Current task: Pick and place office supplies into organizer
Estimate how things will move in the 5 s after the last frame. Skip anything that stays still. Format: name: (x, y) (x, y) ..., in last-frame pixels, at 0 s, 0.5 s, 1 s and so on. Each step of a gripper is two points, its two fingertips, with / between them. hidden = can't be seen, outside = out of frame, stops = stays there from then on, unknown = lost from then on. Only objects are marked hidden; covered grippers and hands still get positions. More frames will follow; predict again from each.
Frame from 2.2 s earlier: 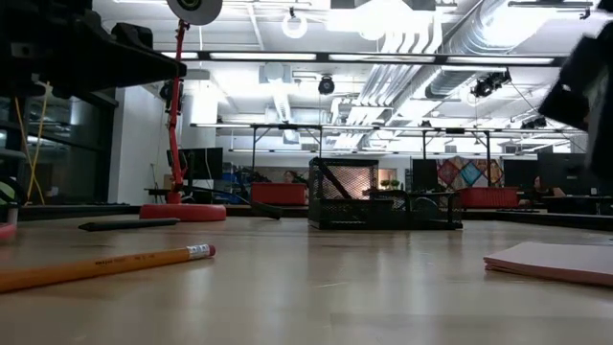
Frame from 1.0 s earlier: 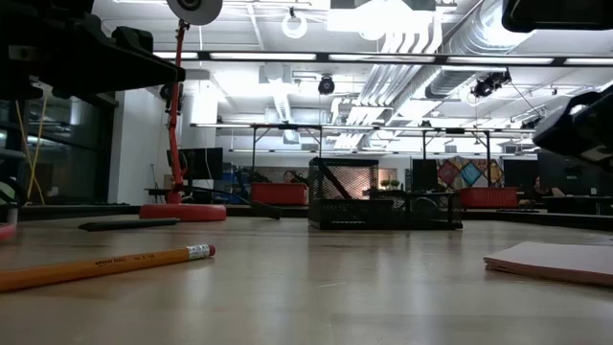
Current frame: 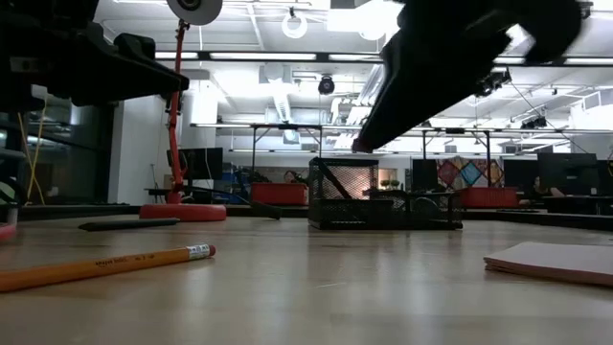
small pink eraser: (359, 146) (359, 130) (391, 130) (377, 152) (359, 174) (350, 187) hidden hidden hidden hidden hidden
robot's right gripper: (361, 148)/(361, 148) (352, 119)/(352, 119) (397, 118)/(397, 118) (377, 159)/(377, 159) (349, 179)/(349, 179) (348, 190)/(348, 190) (348, 189)/(352, 191) (372, 150)/(374, 151) (504, 175)/(504, 180) outside outside

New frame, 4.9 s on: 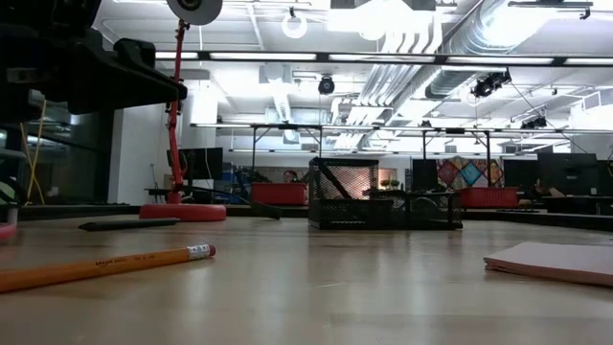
small dark clip: hidden hidden hidden hidden hidden (498, 151) (439, 139) (396, 138) (388, 148) (381, 159) (364, 175)
robot's left gripper: (187, 73)/(179, 74) (185, 73)/(177, 73) (185, 73)/(177, 73) (185, 73)/(177, 74) (184, 78)/(175, 79) (184, 78)/(175, 79) (183, 80)/(175, 80) (183, 83)/(174, 84) stops
robot's right gripper: outside outside outside outside outside (543, 164)/(543, 164) (428, 133)/(428, 133) (376, 125)/(376, 125) (404, 125)/(404, 125) (382, 153)/(382, 153) (345, 184)/(345, 184)

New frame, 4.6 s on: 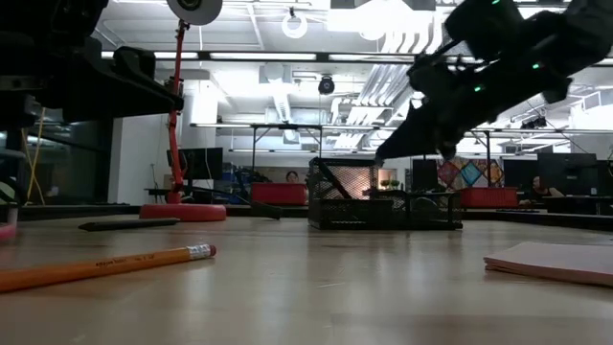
small dark clip: (379, 161) (360, 179) (348, 190) hidden hidden hidden hidden hidden hidden hidden hidden
robot's right gripper: (374, 158)/(374, 158) (343, 184)/(343, 184) (343, 184)/(348, 186) (345, 173)/(350, 179) (395, 150)/(402, 155) (459, 127)/(465, 137) (516, 135)/(515, 149) (609, 205)/(587, 212) (601, 136)/(567, 152) (498, 62)/(458, 88) (393, 128)/(372, 139)

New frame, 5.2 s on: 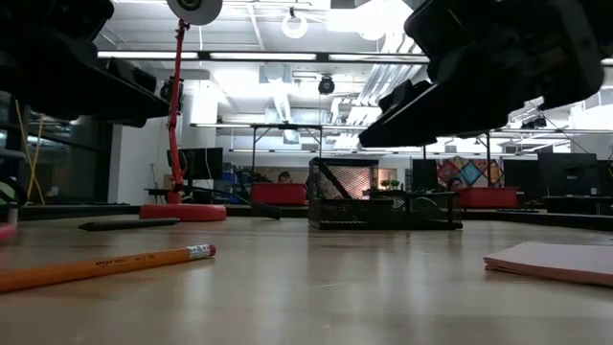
yellow pencil: (96, 268) (96, 268) (96, 268) (98, 268) (100, 268) (102, 267) (110, 265) (110, 265) (117, 264) (118, 260) (119, 244)
pink sticky note pad: (560, 263) (560, 263) (560, 263) (566, 264) (571, 265) (577, 266) (581, 268) (587, 271) (596, 275) stops
robot's left gripper: (166, 86)/(154, 81) (189, 23)/(180, 11) outside outside (102, 30)/(92, 6) (167, 204)/(166, 204) (188, 153)/(192, 149) (175, 179)/(179, 181) (171, 231)/(174, 237) (178, 237)/(179, 239) (193, 205)/(193, 206)
robot's right gripper: (380, 136)/(362, 142) (415, 194)/(394, 194) (415, 222)/(398, 215) (446, 250)/(425, 241) (494, 263)/(463, 253) (522, 260)/(486, 250) (533, 261)/(494, 250) (565, 265)/(518, 253) (585, 259)/(531, 245) (568, 254)/(520, 240) (538, 223)/(495, 213)

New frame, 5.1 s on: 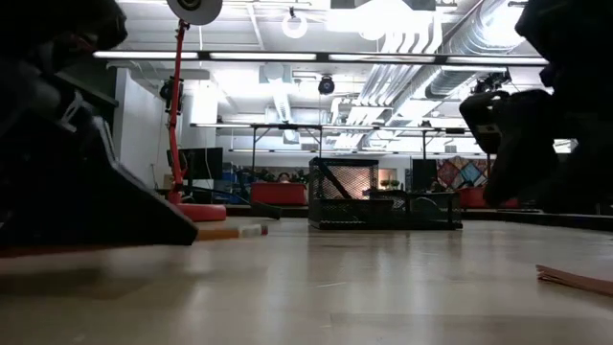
yellow pencil: (119, 241) (124, 182) (139, 104) (164, 70) (216, 53) (209, 58) (301, 167) (362, 232) (371, 231) stops
robot's left gripper: (198, 194)/(198, 194) (221, 127)/(221, 127) (244, 36)/(244, 36) outside outside outside outside (323, 17)/(328, 13) outside outside outside
robot's right gripper: (532, 208)/(489, 200) (498, 101)/(455, 109) (462, 45)/(432, 64) (457, 65)/(426, 82) (458, 105)/(426, 119) (491, 67)/(449, 84) (449, 44)/(416, 62) (439, 171)/(421, 175) (421, 196)/(415, 197) (407, 211)/(409, 214) (391, 228)/(396, 223)

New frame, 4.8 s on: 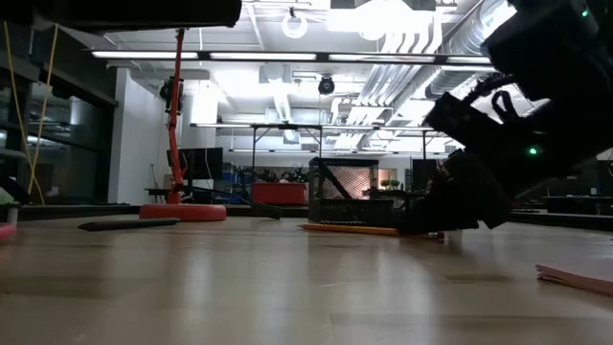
yellow pencil: (371, 231) (371, 230) (371, 230) (371, 230) (367, 204) (404, 178) (451, 183) (457, 161) (437, 118) (417, 100) (412, 103)
robot's left gripper: outside outside outside outside outside outside (323, 41)/(326, 11) (343, 94)/(350, 68) (347, 106)/(353, 78) (346, 103)/(349, 84) (344, 108)/(344, 104)
robot's right gripper: (394, 231)/(399, 227) (409, 233)/(416, 228) (416, 234)/(423, 229) (421, 245)/(422, 245) (418, 209)/(418, 209) (472, 181)/(472, 181) (539, 169)/(539, 169) (549, 143)/(549, 143) (523, 93)/(523, 93) (498, 80)/(498, 80) (488, 72)/(488, 72)

